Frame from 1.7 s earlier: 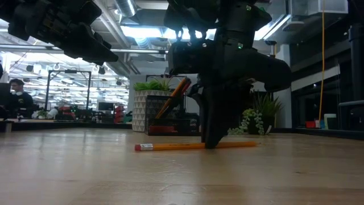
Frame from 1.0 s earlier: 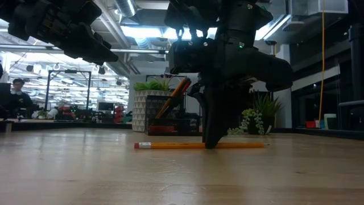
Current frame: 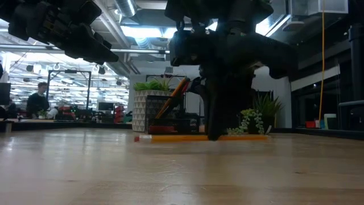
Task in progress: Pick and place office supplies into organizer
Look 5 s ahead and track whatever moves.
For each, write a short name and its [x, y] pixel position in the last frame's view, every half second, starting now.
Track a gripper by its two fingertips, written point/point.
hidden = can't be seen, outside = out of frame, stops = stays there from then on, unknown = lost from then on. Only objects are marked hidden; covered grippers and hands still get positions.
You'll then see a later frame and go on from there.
orange pencil: [202, 138] [202, 80] [201, 22] [198, 20] [194, 18] [192, 17] [192, 17] [191, 17] [188, 18] [178, 19] [164, 27]
robot's left gripper: [117, 59]/[117, 59] [121, 49]/[121, 49] [119, 25]/[119, 25] [130, 7]/[126, 4] outside outside outside outside outside outside [167, 7]/[167, 7]
robot's right gripper: [212, 144]/[210, 144] [196, 80]/[195, 81] [188, 16]/[188, 17] [185, 9]/[185, 10] outside outside outside outside outside [185, 5]/[184, 6] [186, 8]/[186, 9]

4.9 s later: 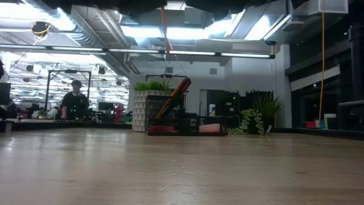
orange pencil: [164, 23] [165, 45] [166, 68] [167, 86] [168, 92] [169, 98] [169, 101] stops
robot's left gripper: outside [166, 25]/[166, 25] [170, 53]/[171, 53] [172, 82]/[172, 82] [173, 82]/[174, 82] [161, 50]/[162, 48] [132, 5]/[132, 5] [102, 21]/[102, 21] [100, 42]/[100, 42] [100, 49]/[100, 49] [100, 49]/[100, 49]
robot's right gripper: [186, 6]/[186, 6] [202, 35]/[202, 35] [210, 33]/[210, 33] [210, 36]/[210, 36] [210, 37]/[210, 37] [210, 36]/[210, 37] [213, 26]/[213, 26] [229, 7]/[229, 7] [233, 6]/[233, 6] [258, 10]/[258, 10] [284, 37]/[284, 37]

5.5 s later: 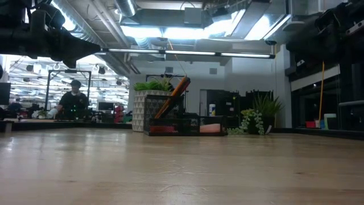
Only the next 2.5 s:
robot's right gripper: [288, 48]/[287, 49] [290, 48]/[288, 49] [310, 38]/[307, 39] [309, 42]/[307, 43] stops

